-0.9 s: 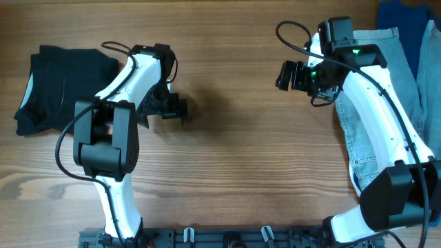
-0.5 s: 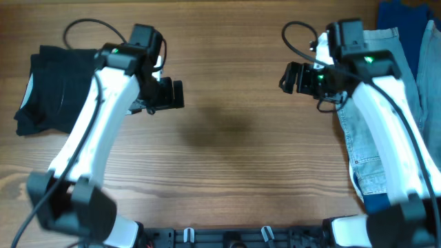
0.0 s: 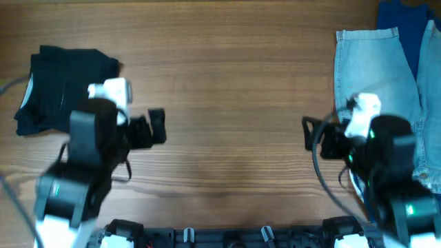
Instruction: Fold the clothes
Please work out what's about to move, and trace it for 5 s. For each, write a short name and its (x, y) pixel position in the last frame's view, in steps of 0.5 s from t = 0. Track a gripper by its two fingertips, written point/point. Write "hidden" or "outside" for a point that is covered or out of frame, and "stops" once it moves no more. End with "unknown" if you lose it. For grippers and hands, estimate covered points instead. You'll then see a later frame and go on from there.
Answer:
robot's left gripper: (125, 115)/(165, 111) (115, 131)/(156, 127) (115, 131)/(156, 127) (115, 131)/(156, 127) (115, 131)/(156, 127) (115, 131)/(156, 127) (94, 154)/(133, 142) (105, 138)/(139, 131) stops
robot's right gripper: (305, 119)/(342, 121) (314, 126)/(352, 128) (319, 132)/(360, 130) (312, 124)/(353, 118) (304, 130)/(342, 124) stops

